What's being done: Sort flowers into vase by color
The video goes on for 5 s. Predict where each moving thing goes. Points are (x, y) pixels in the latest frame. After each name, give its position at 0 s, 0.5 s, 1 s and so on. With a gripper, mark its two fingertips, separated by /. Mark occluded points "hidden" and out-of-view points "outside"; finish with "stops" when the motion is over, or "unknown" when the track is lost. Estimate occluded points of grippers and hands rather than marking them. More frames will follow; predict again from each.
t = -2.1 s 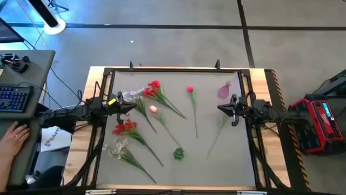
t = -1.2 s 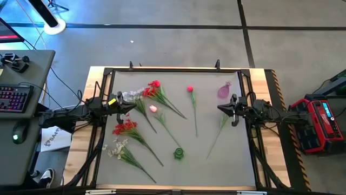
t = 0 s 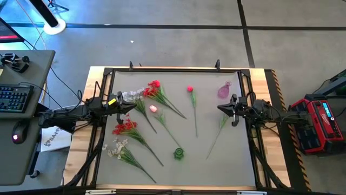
robot's left gripper: (137, 105)/(137, 105) (137, 105)/(137, 105) (137, 105)/(137, 105) (133, 94)/(133, 94) (135, 92)/(136, 94) (140, 96)/(141, 97) (141, 96)/(142, 98) (140, 90)/(140, 91) (144, 92)/(145, 93) stops
robot's right gripper: (218, 107)/(218, 107) (218, 107)/(218, 107) (218, 107)/(218, 107) (220, 97)/(220, 97) (218, 96)/(219, 95) (208, 97)/(211, 95) (195, 94)/(198, 91) (176, 97)/(179, 94) (170, 100)/(172, 97) (170, 101)/(172, 98) (176, 104)/(178, 101)

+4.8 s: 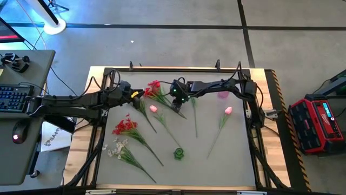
red flower bunch: (161, 101) (161, 101) (161, 101) (161, 101) (161, 101) (161, 101) (160, 97) (158, 88) (155, 81) (147, 84) (146, 87)
robot's left gripper: (143, 91)/(144, 92) (145, 90)/(146, 92) (146, 92)/(147, 93) (146, 95)/(148, 96) (145, 100)/(146, 101) (143, 102)/(144, 103) (143, 102)/(144, 103) (144, 101)/(146, 101) (148, 94)/(149, 95) (149, 84)/(149, 90) (153, 89)/(152, 96)
robot's right gripper: (174, 104)/(176, 101) (176, 92)/(178, 89) (171, 95)/(173, 92) (169, 103)/(171, 99) (164, 102)/(167, 99) (166, 105)/(168, 102) (167, 106)/(170, 103) (169, 103)/(169, 103) (163, 85)/(163, 85) (156, 93)/(156, 93) (156, 99)/(156, 99)

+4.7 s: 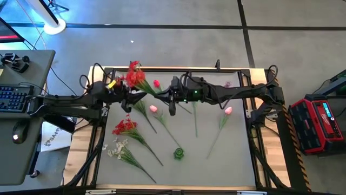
red flower bunch: (144, 84) (147, 88) (154, 97) (169, 117) (179, 133) (180, 137) (183, 143) (185, 145) (186, 145) (187, 142) (188, 140)
robot's left gripper: (148, 86)/(147, 93) (157, 91)/(157, 96) (161, 100)/(161, 100) (180, 124)/(180, 124) (184, 141)/(184, 141) (183, 138)/(182, 141) (183, 140)/(182, 148) (176, 126)/(176, 134) (157, 110)/(162, 115) (149, 122)/(154, 125) (143, 139)/(149, 138)
robot's right gripper: (156, 95)/(156, 95) (158, 99)/(158, 98) (182, 92)/(185, 87) (199, 92)/(203, 89) (201, 98)/(204, 95) (201, 101)/(204, 97) (201, 102)/(204, 98) (204, 103)/(207, 99) (211, 104)/(214, 101) (214, 104)/(217, 100) (216, 101)/(219, 97)

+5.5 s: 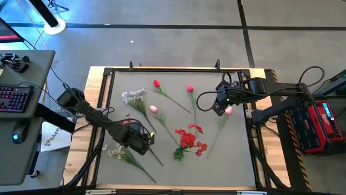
red flower bunch: (135, 137) (136, 137) (140, 134) (146, 130) (154, 112) (174, 107) (156, 134) (167, 140) (174, 140) (172, 143) (169, 152)
robot's left gripper: (141, 140)/(146, 140) (137, 142)/(143, 142) (142, 138)/(147, 138) (147, 137)/(147, 137) (153, 122)/(154, 122) (171, 123)/(171, 123) (171, 139)/(171, 139) (176, 147)/(176, 147) (179, 144)/(179, 144) (176, 148)/(176, 149) (172, 146)/(171, 154)
robot's right gripper: (216, 101)/(219, 97) (217, 101)/(220, 97) (217, 102)/(220, 97) (217, 101)/(221, 97) (215, 99)/(218, 95) (214, 97)/(218, 94) (215, 100)/(218, 97) (215, 105)/(218, 102) (215, 107)/(218, 105) (216, 108)/(220, 106) (218, 113)/(223, 111)

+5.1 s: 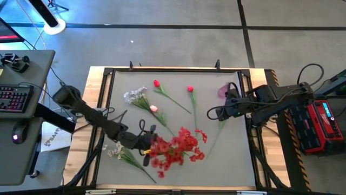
red flower bunch: (169, 153) (168, 155) (167, 157) (167, 157) (168, 161) (171, 164) stops
pink tulip: (220, 131) (220, 131) (220, 131) (220, 131) (220, 131) (220, 129) (219, 122) (214, 102) (200, 94) (181, 110) (177, 120)
robot's left gripper: (168, 145)/(167, 153) (151, 119)/(152, 126) (142, 108)/(145, 113) (140, 109)/(144, 113) (139, 107)/(143, 112) (139, 107)/(143, 110) (139, 106)/(143, 109) (140, 107)/(144, 111) (142, 109)/(145, 113) (142, 110)/(145, 115) (142, 112)/(145, 117)
robot's right gripper: (219, 114)/(225, 112) (221, 112)/(230, 111) (215, 125)/(225, 123) (212, 132)/(220, 131) (219, 124)/(227, 125) (221, 117)/(227, 118) (222, 114)/(222, 114) (211, 93)/(211, 93) (201, 80)/(201, 80) (178, 103)/(178, 103) (172, 114)/(172, 114)

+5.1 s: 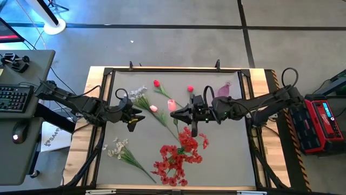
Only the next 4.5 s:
pink tulip: (176, 122) (174, 127) (173, 128) (174, 124) (176, 128) (178, 131) (179, 134) (180, 136) (181, 135) (183, 133)
robot's right gripper: (172, 114)/(172, 114) (169, 123)/(169, 123) (169, 120)/(169, 120) (172, 119)/(172, 119) (169, 125)/(169, 125) (170, 130)/(170, 126) (170, 132)/(170, 130) (168, 136)/(168, 136) (170, 134)/(169, 131) (176, 134)/(175, 127)

